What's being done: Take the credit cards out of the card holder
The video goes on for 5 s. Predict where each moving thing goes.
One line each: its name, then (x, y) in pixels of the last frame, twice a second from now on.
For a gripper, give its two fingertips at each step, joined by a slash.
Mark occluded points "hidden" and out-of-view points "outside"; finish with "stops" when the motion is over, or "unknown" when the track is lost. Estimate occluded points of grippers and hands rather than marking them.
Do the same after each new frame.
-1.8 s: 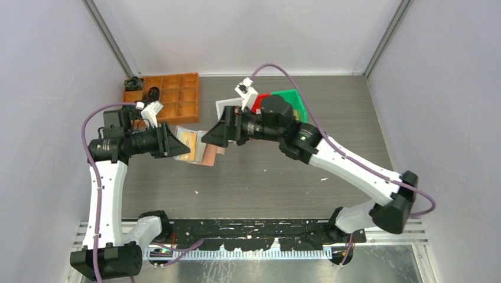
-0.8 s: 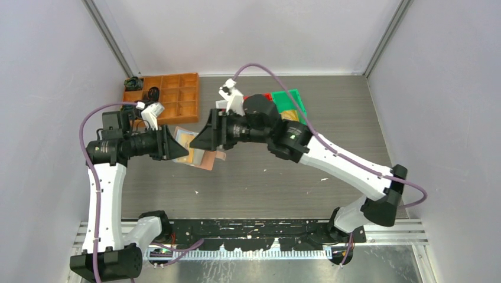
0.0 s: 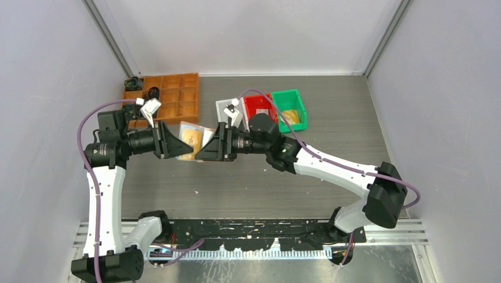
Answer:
pink card holder: (197, 142) (200, 136) (201, 139) (201, 137) (201, 136) (201, 135) (203, 134) (202, 142) stops
orange credit card: (190, 144) (189, 138) (189, 139) (189, 137) (193, 136) (198, 134) (200, 133) (197, 140) (196, 145) (200, 146) (204, 145)
robot's right gripper: (196, 155)/(203, 157) (197, 148)/(201, 150) (197, 134)/(200, 135) (197, 132)/(198, 134) (198, 132)/(199, 134) (201, 129)/(203, 132) (204, 132)/(204, 135) (205, 138)/(205, 138) (203, 148)/(203, 148) (207, 148)/(207, 148) (209, 146)/(210, 148)

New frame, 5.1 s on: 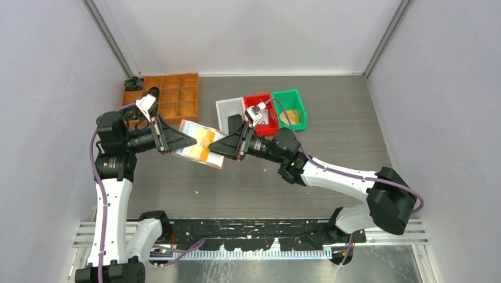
orange credit card: (204, 145) (205, 141) (236, 125) (275, 119) (291, 116) (290, 117) (290, 117) hidden hidden (290, 117) (290, 117)
robot's right gripper: (209, 145)/(210, 148) (205, 143)/(205, 144) (228, 137)/(228, 137) (286, 107)/(286, 108) (297, 112)/(298, 112) (288, 112)/(288, 112) (285, 113)/(285, 113) (283, 114)/(296, 115) (237, 106)/(254, 106) (206, 140)/(213, 141) (200, 148)/(202, 149)

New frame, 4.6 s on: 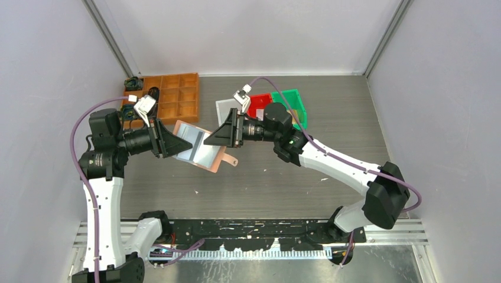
pink card holder: (197, 146) (200, 150) (203, 154) (204, 155) (204, 155) (204, 154) (204, 152) (203, 150) (201, 146) (201, 146) (202, 151)
robot's right gripper: (204, 141)/(208, 142) (200, 148)/(200, 148) (204, 154)/(205, 154) (204, 154)/(205, 154) (204, 154)/(204, 154) (203, 153)/(203, 154) (201, 152)/(202, 152) (202, 149)/(202, 150) (202, 144)/(201, 145) (201, 143)/(200, 144) (197, 146)/(196, 146)

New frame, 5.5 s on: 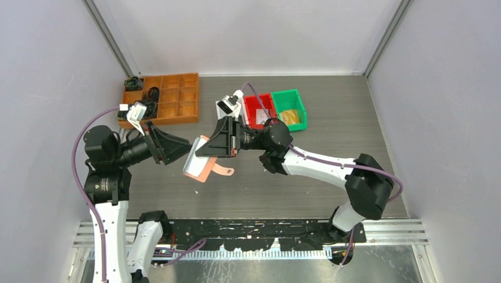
pink card holder: (201, 159) (200, 159) (223, 148) (216, 166) (212, 165) (201, 164) (201, 164) (204, 168) (201, 173) stops
robot's left gripper: (189, 141)/(194, 145) (191, 145)/(196, 147) (184, 140)/(191, 142) (184, 147)/(195, 161) (185, 151)/(195, 174) (184, 150)/(195, 178) (182, 151)/(194, 176) (177, 141)/(191, 164) (183, 147)/(194, 175) (178, 142)/(193, 170) (185, 152)/(195, 184)
robot's right gripper: (195, 153)/(194, 153) (192, 153)/(192, 152) (216, 150)/(216, 149) (226, 160)/(227, 159) (227, 153)/(228, 151) (211, 155)/(211, 153) (207, 163)/(208, 161) (213, 170)/(214, 169) (212, 174)/(212, 172) stops

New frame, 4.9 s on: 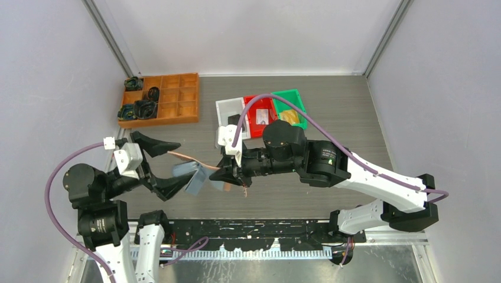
pink card holder: (200, 173) (199, 174) (198, 174) (193, 165) (192, 164) (197, 168) (199, 168) (200, 166) (201, 165) (202, 163) (199, 157)
silver credit card: hidden hidden hidden (180, 155) (180, 160) (183, 165) (185, 165) (187, 164) (189, 163) (190, 161) (188, 155)
robot's left gripper: (181, 143)/(194, 173) (188, 160)/(195, 188) (186, 157)/(191, 170) (186, 158)/(189, 166) (176, 154)/(179, 158) (185, 163)/(187, 166) (187, 162)/(189, 166) (188, 158)/(193, 166) (195, 160)/(197, 164) (195, 160)/(196, 162) (191, 152)/(193, 153)
robot's right gripper: (210, 177)/(210, 175) (208, 176)/(208, 174) (207, 176)/(207, 174) (199, 173)/(211, 145) (206, 145)/(225, 130) (192, 156)/(204, 145) (195, 165)/(199, 159) (204, 165)/(204, 164) (207, 162)/(207, 162) (206, 157)/(210, 155) (217, 128)/(221, 128)

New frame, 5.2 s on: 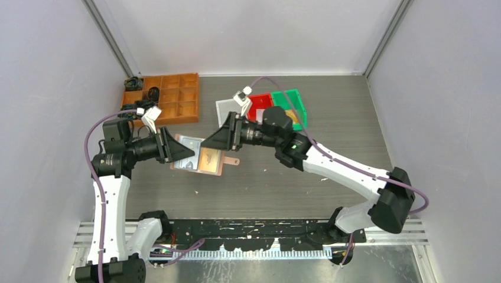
pink card holder: (198, 155) (198, 149) (197, 145) (196, 143) (196, 144) (195, 143) (195, 141) (196, 141) (199, 141) (197, 140) (193, 138)
silver credit card: (187, 153) (189, 149) (188, 144) (188, 142) (188, 143) (191, 143) (193, 142) (196, 141) (200, 141) (224, 129) (254, 112)
robot's left gripper: (191, 151)/(194, 151) (193, 146)/(195, 146) (193, 142)/(194, 141) (192, 140)/(193, 139) (190, 139)/(192, 137) (191, 138)/(193, 137) (192, 138)/(194, 137) (192, 136)/(193, 134) (194, 136)/(194, 134) (188, 130)/(190, 130) (186, 134)/(189, 134)
robot's right gripper: (202, 143)/(206, 143) (200, 152)/(204, 153) (196, 149)/(198, 150) (195, 147)/(198, 149) (195, 147)/(195, 147) (202, 148)/(203, 148) (202, 143)/(203, 146) (203, 142)/(203, 143) (210, 143)/(210, 144) (229, 133)/(229, 133) (262, 109)/(262, 110)

